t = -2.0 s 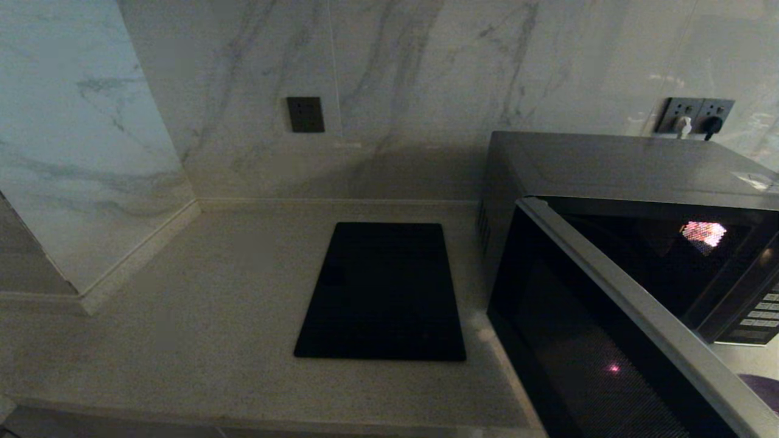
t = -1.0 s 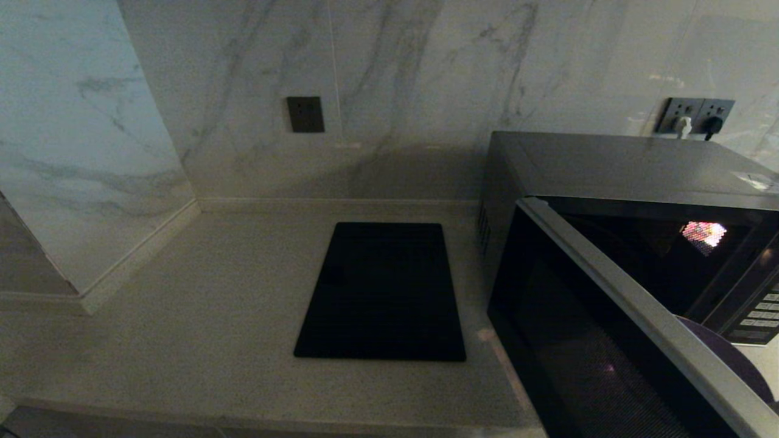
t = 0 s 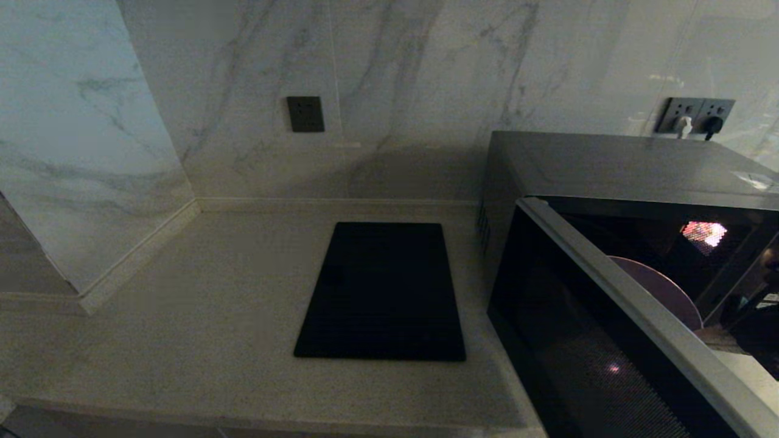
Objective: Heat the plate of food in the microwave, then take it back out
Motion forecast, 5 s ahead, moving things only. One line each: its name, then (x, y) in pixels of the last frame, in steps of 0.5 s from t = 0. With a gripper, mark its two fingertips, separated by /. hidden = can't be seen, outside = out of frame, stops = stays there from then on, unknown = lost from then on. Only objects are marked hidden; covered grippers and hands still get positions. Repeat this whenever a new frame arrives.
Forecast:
purple plate of food: (637, 305) (625, 296) (621, 292) (619, 290) (618, 290) (615, 287) (609, 279) (604, 274) (599, 279) stops
right gripper: (695, 332)/(695, 342) (683, 322)/(683, 332) (679, 318)/(679, 328) (677, 316)/(677, 326) (675, 315)/(675, 324) (671, 311)/(671, 321) (661, 303)/(661, 312) (652, 296)/(654, 305) (649, 294)/(650, 304) (648, 285)/(650, 311) (649, 281)/(653, 318)

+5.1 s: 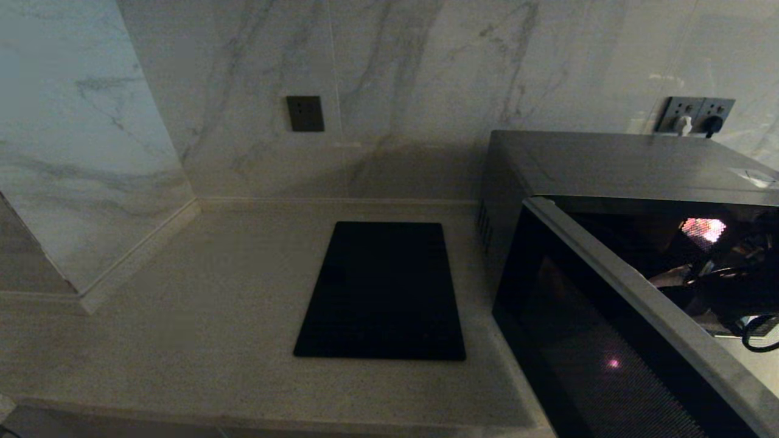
right gripper: (649, 281)/(654, 319) (690, 290)/(694, 330) outside outside outside outside outside outside outside (681, 395)/(690, 412) (655, 371)/(662, 385)

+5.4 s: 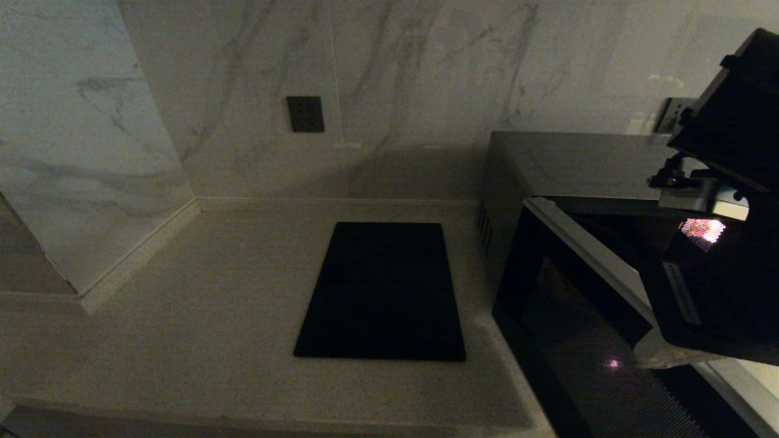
purple plate of food: (598, 283) (598, 283) (598, 283) (598, 283) (597, 281) (597, 279) (596, 276) (594, 274) (592, 271) (590, 269) (587, 265)
microwave door with dark window: (618, 346) (629, 336) (639, 326) (648, 315) (648, 303) (649, 291) (648, 282) (645, 278) (642, 274) (639, 270) (635, 267)
right gripper: (634, 352)/(640, 364) (648, 327)/(652, 338) (661, 303)/(665, 312) (672, 280)/(675, 287) (676, 264)/(678, 271) (679, 248)/(681, 254) (677, 237)/(680, 243) (670, 233)/(673, 238) (662, 229)/(666, 234) (656, 225)/(660, 230) (652, 222)/(656, 227)

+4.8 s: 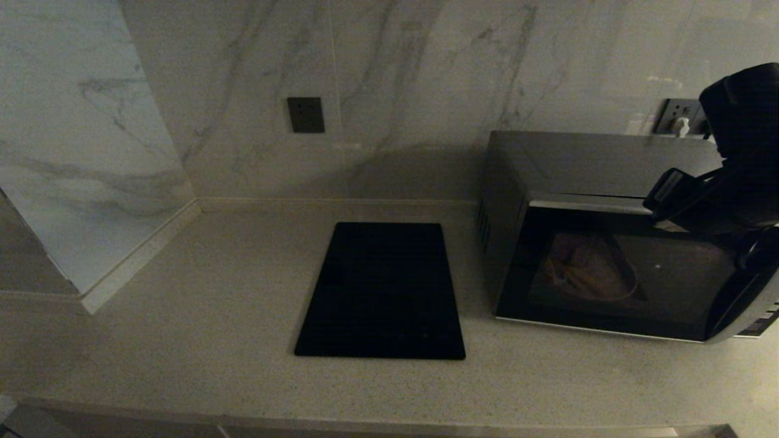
purple plate of food: (589, 268) (584, 262) (579, 255) (575, 251) hidden hidden hidden hidden hidden hidden hidden
microwave door with dark window: (637, 269) (632, 264) (628, 258) (624, 254) stops
right gripper: (654, 224)/(657, 229) (651, 220)/(654, 225) (648, 217)/(651, 222) (647, 215)/(651, 220) (656, 222)/(660, 227) outside outside outside outside (773, 346)/(774, 352) (767, 347)/(768, 353)

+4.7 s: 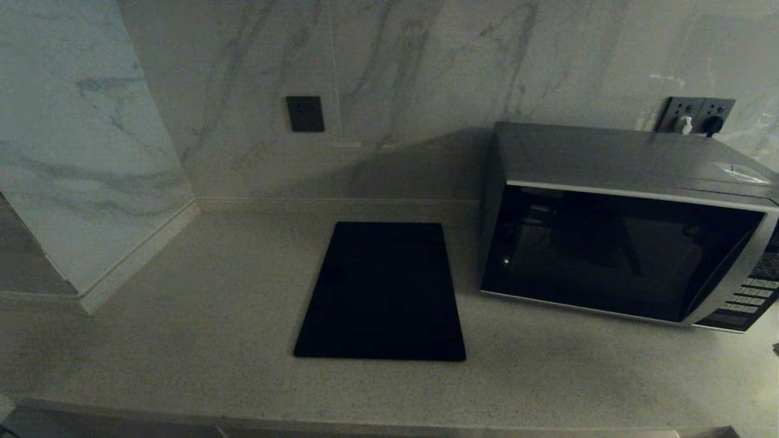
right gripper: (773, 346)/(774, 352) (762, 349)/(763, 354) (749, 353)/(750, 358) (754, 345)/(755, 350) (755, 340)/(756, 345) (754, 336)/(755, 341) (742, 332)/(743, 337) (740, 325)/(741, 330) (735, 322)/(735, 327) stops

